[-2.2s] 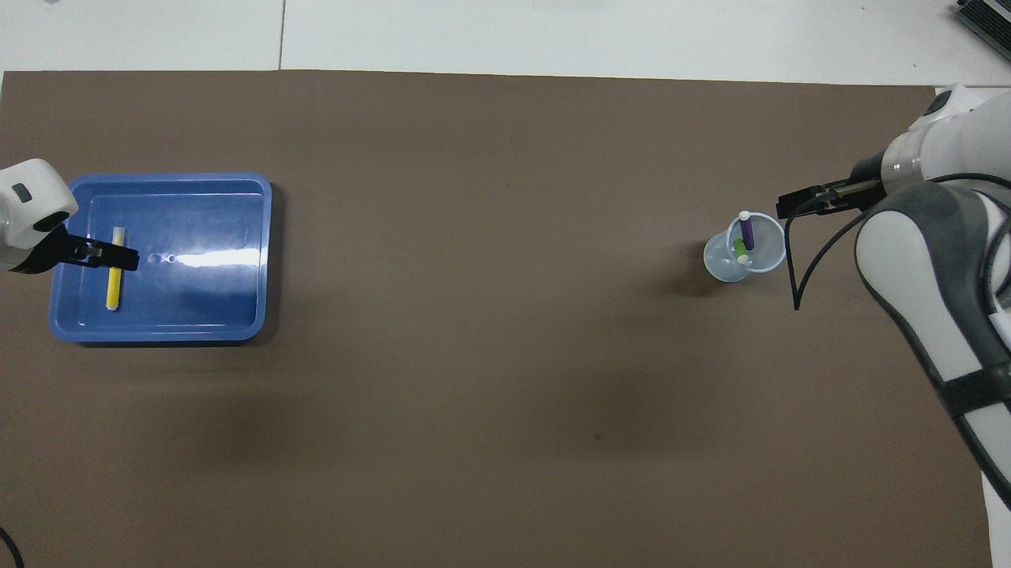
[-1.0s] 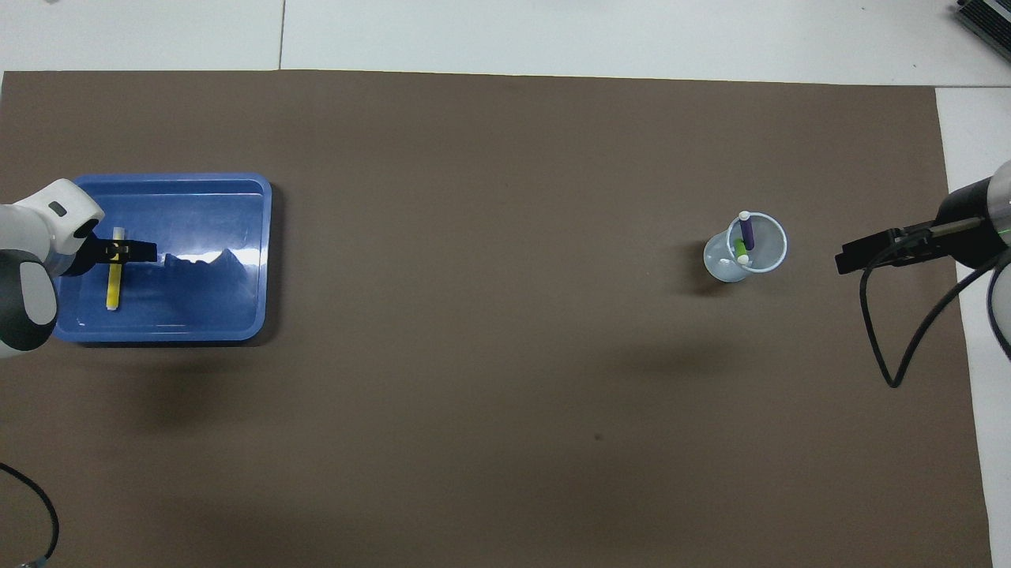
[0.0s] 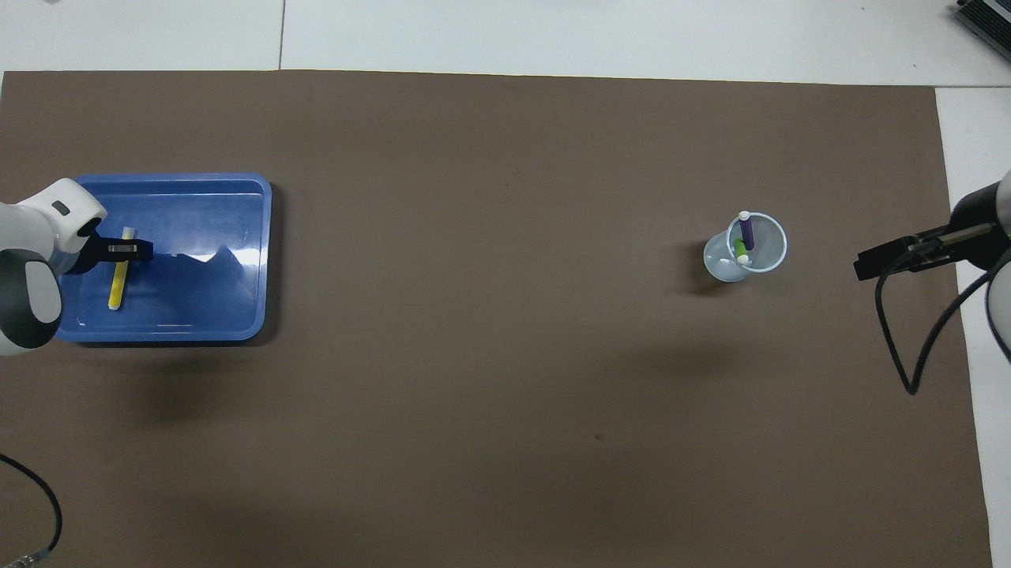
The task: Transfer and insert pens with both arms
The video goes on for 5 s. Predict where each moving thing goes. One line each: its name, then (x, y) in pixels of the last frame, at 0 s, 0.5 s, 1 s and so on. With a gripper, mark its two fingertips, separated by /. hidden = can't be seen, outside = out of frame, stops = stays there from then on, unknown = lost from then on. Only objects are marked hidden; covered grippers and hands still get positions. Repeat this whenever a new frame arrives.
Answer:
yellow pen: (122, 268) (126, 266) (123, 256) (176, 216) (267, 192) (359, 208) (438, 214) (498, 223) (550, 242) (650, 269) (653, 261)
robot's left gripper: (140, 251)/(115, 252) (131, 251)/(121, 251) (129, 240)/(118, 241) (174, 192)/(166, 198) (268, 170)/(263, 181) (357, 190)/(355, 202) (422, 207)/(422, 220) (501, 230)/(503, 243) (551, 255)/(553, 268) (622, 268)/(626, 281) (622, 255)/(627, 268)
robot's right gripper: (930, 256)/(858, 271) (949, 264)/(875, 278) (960, 263)/(885, 277) (948, 258)/(874, 276) (945, 260)/(871, 278) (937, 262)/(864, 280) (875, 264)/(813, 274) (800, 246)/(753, 238) (707, 244)/(658, 233) (693, 245)/(646, 236) (685, 252)/(647, 246)

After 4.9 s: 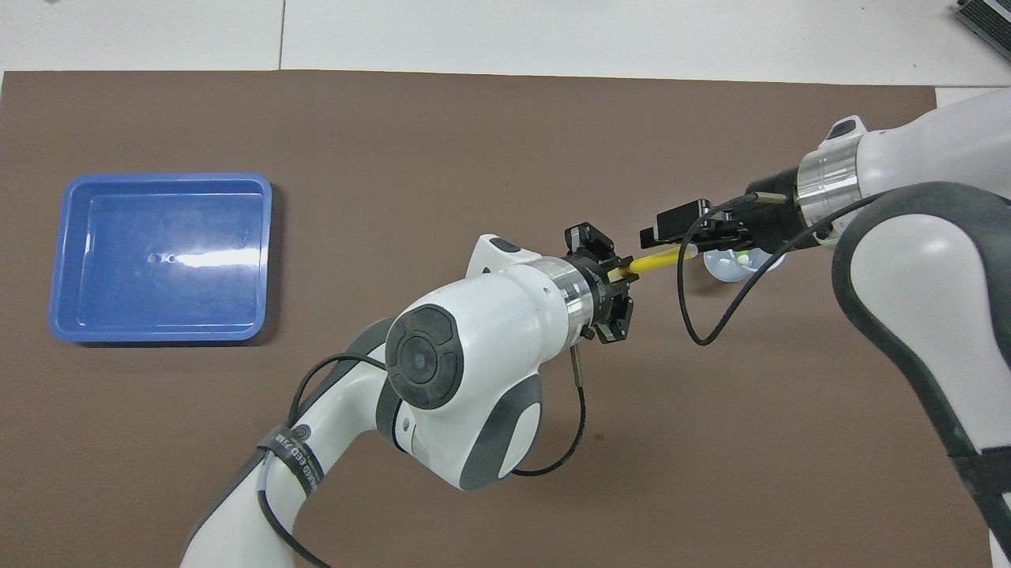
yellow pen: (654, 262) (643, 256) (643, 254) (646, 254) (645, 252) (645, 251) (669, 246) (731, 233) (772, 221) (766, 227) (764, 238)
robot's left gripper: (624, 257)/(628, 270) (619, 251)/(624, 264) (619, 251)/(625, 263) (623, 250)/(628, 263) (622, 248)/(627, 261) (622, 247)/(628, 261) (592, 208)/(620, 271) (464, 154)/(499, 217) (340, 122)/(372, 190) (260, 155)/(262, 230) (206, 228)/(163, 288)
robot's right gripper: (685, 251)/(646, 244) (686, 252)/(654, 247) (681, 251)/(655, 247) (680, 249)/(656, 245) (668, 248)/(658, 246) (668, 247)/(658, 246) (696, 239)/(686, 239) (768, 222)/(755, 223) (818, 217)/(807, 218) (793, 219)/(782, 220) (811, 217)/(770, 223)

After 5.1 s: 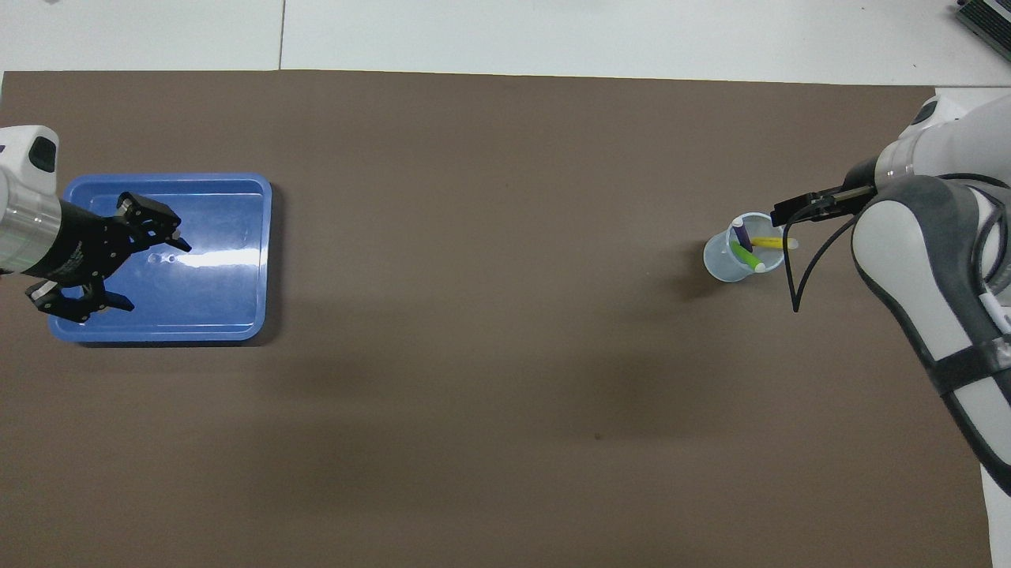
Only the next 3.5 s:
robot's left gripper: (183, 244)/(131, 298) (156, 257)/(87, 298) (174, 245)/(104, 283) (155, 259)/(75, 270) (149, 264)/(65, 272) (155, 263)/(72, 271) stops
robot's right gripper: (824, 214)/(771, 222) (915, 210)/(849, 221) (959, 244)/(886, 259) (935, 249)/(863, 267) stops

